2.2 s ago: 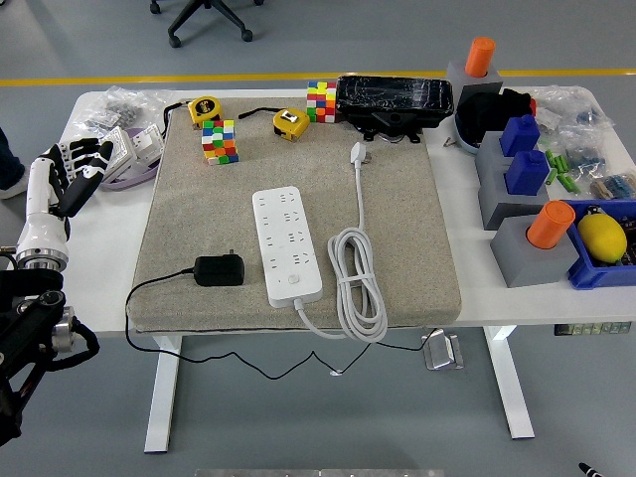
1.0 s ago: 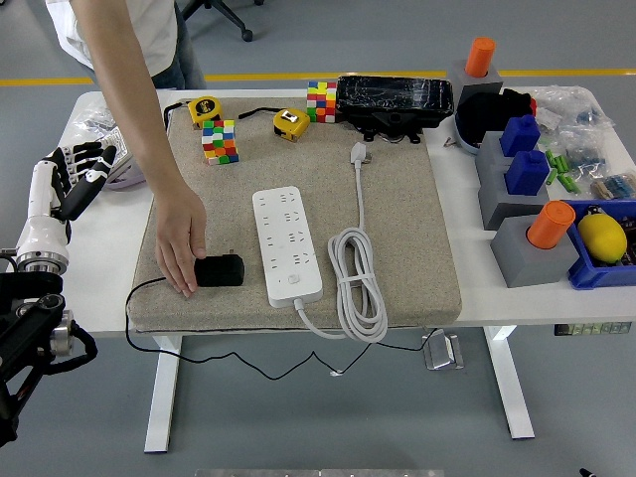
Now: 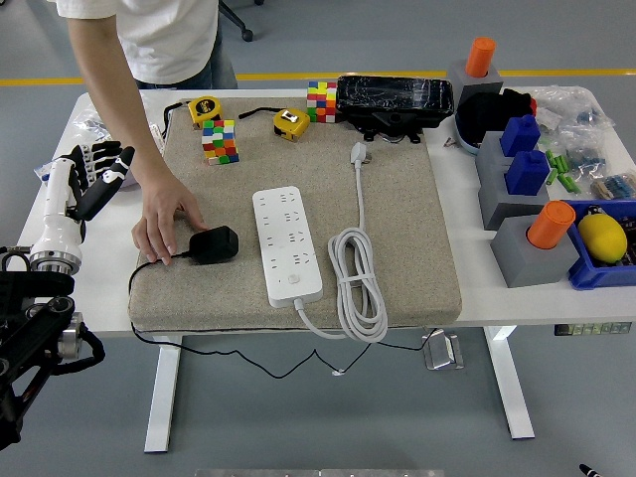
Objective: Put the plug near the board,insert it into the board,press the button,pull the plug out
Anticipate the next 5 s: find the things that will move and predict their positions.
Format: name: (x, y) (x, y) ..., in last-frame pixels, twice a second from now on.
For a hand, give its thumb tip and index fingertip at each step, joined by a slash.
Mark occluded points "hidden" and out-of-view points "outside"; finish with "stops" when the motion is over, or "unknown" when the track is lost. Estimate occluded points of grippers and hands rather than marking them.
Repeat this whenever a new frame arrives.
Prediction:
black power adapter plug: (214, 244) (214, 244) (214, 244) (214, 244) (214, 244) (227, 236) (241, 227) (251, 234) (254, 235) (247, 238) (247, 238)
left robot hand: (131, 148)/(120, 144) (193, 194)/(178, 172) (233, 246)/(214, 201) (227, 263)/(212, 218) (228, 259)/(215, 227) (240, 251)/(228, 221) (255, 243)/(244, 213) (266, 248)/(252, 216) (269, 249)/(255, 217) (262, 252)/(245, 220) (262, 253)/(245, 220)
human hand on the left: (206, 229)/(174, 252) (262, 164)/(260, 187) (292, 171)/(293, 194) stops
human hand on the right: outside outside outside outside outside outside outside (301, 35)/(304, 44) (350, 87)/(366, 99) outside outside

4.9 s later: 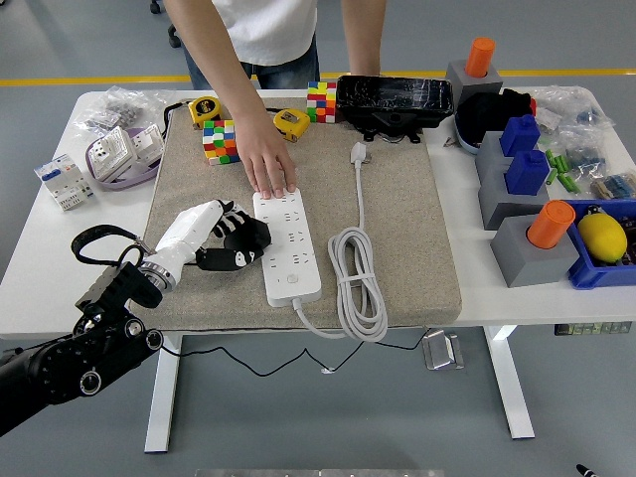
left robot hand: (262, 252)/(244, 221) (262, 253)/(248, 217) (268, 248)/(256, 197) (274, 250)/(257, 201) (279, 262)/(255, 223) (278, 264)/(247, 232) (286, 259)/(258, 224) (298, 256)/(276, 220) (312, 256)/(295, 219) (319, 258)/(303, 221) (324, 254)/(308, 217)

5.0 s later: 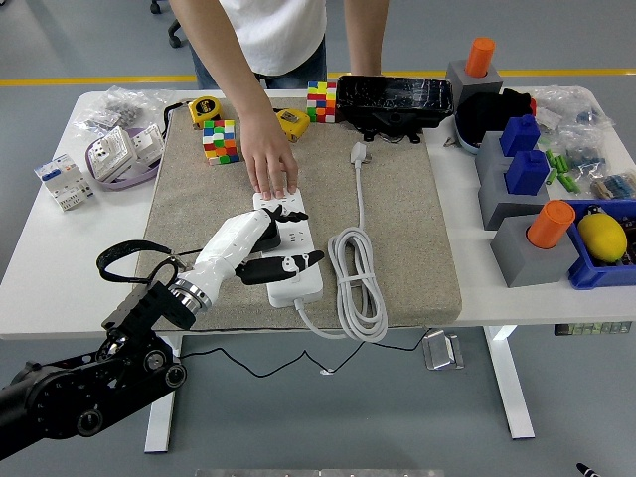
left robot hand: (324, 254)/(308, 217) (324, 253)/(308, 219) (308, 296)/(306, 254) (287, 322)/(299, 275) (284, 325)/(297, 278) (288, 324)/(300, 276) (283, 323)/(296, 275) (280, 325)/(294, 276) (281, 329)/(295, 278) (288, 317)/(301, 268) (320, 261)/(311, 240)

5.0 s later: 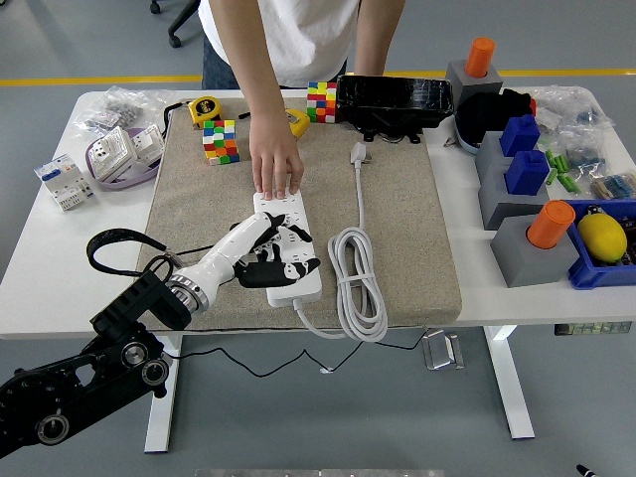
left robot hand: (320, 261)/(311, 240) (314, 238)/(303, 225) (311, 240)/(300, 227) (304, 266)/(302, 242) (290, 307)/(300, 266) (282, 322)/(293, 275) (285, 326)/(296, 278) (290, 306)/(297, 265) (296, 236)/(293, 212) (295, 238)/(286, 202) (290, 251)/(275, 198)

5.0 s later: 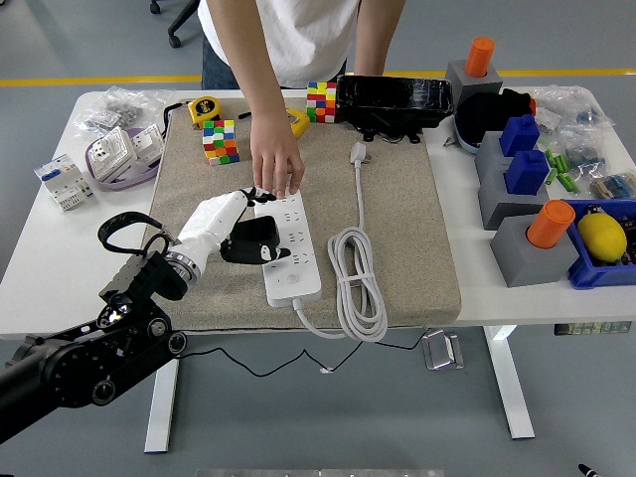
black power adapter plug: (255, 235) (255, 235) (255, 235) (255, 228) (218, 225) (211, 238) stops
left robot hand: (290, 251)/(275, 198) (280, 249)/(266, 212) (274, 249)/(260, 216) (276, 243)/(262, 208) (240, 236)/(227, 203) (233, 248)/(222, 213) (211, 218)/(197, 188) (179, 162)/(155, 142) (127, 147)/(114, 144) (117, 147)/(105, 143) (104, 146)/(92, 142)
right robot hand: (579, 465)/(611, 475) (579, 465)/(611, 475) (579, 463)/(611, 475) (580, 465)/(612, 475) (579, 466)/(611, 475) (579, 466)/(611, 475) (580, 465)/(611, 475) (580, 463)/(612, 475) (580, 461)/(612, 475) (577, 456)/(609, 475) (572, 452)/(604, 475)
human hand on the left: (289, 174)/(293, 193) (289, 174)/(293, 193) (289, 174)/(293, 193) (291, 176)/(295, 200) (304, 150)/(297, 175) outside outside outside outside outside outside

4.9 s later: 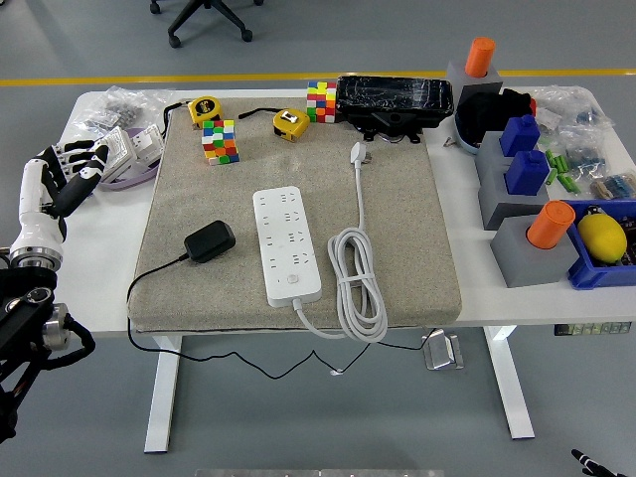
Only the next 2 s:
left robot hand: (105, 146)/(93, 142) (96, 144)/(84, 141) (102, 154)/(91, 151) (105, 157)/(94, 155) (104, 161)/(94, 159)
right robot hand: (572, 451)/(604, 475) (572, 455)/(604, 475) (575, 466)/(607, 475) stops

